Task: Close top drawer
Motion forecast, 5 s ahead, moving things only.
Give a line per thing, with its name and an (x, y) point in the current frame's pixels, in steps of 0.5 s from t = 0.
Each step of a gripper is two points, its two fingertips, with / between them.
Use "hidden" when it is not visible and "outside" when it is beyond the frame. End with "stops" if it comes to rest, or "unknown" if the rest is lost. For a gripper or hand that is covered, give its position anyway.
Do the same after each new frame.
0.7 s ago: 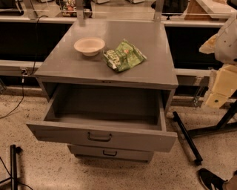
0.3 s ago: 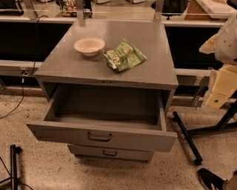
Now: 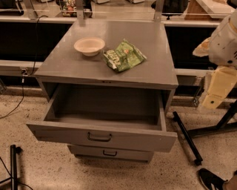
grey drawer with black handle: (104, 119) (104, 119) (104, 119) (104, 119) (104, 119) (104, 119) (104, 119) (104, 119) (105, 116) (106, 110) (106, 106)
robot gripper with yellow fingers: (193, 54)/(200, 109) (174, 82)/(177, 131) (157, 108)/(158, 135) (145, 127)/(145, 132) (138, 136)/(138, 140) (131, 145)/(130, 148) (127, 156)/(126, 159) (122, 164)/(122, 167) (118, 154)/(118, 157) (115, 140)/(114, 142) (115, 132)/(114, 135)

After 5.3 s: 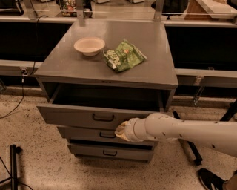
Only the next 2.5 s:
grey drawer with black handle: (106, 106) (106, 104) (107, 102) (107, 100) stops
robot gripper with yellow fingers: (116, 131)/(115, 134) (118, 127)/(118, 130) (120, 123)/(120, 126) (123, 120)/(122, 122) stops

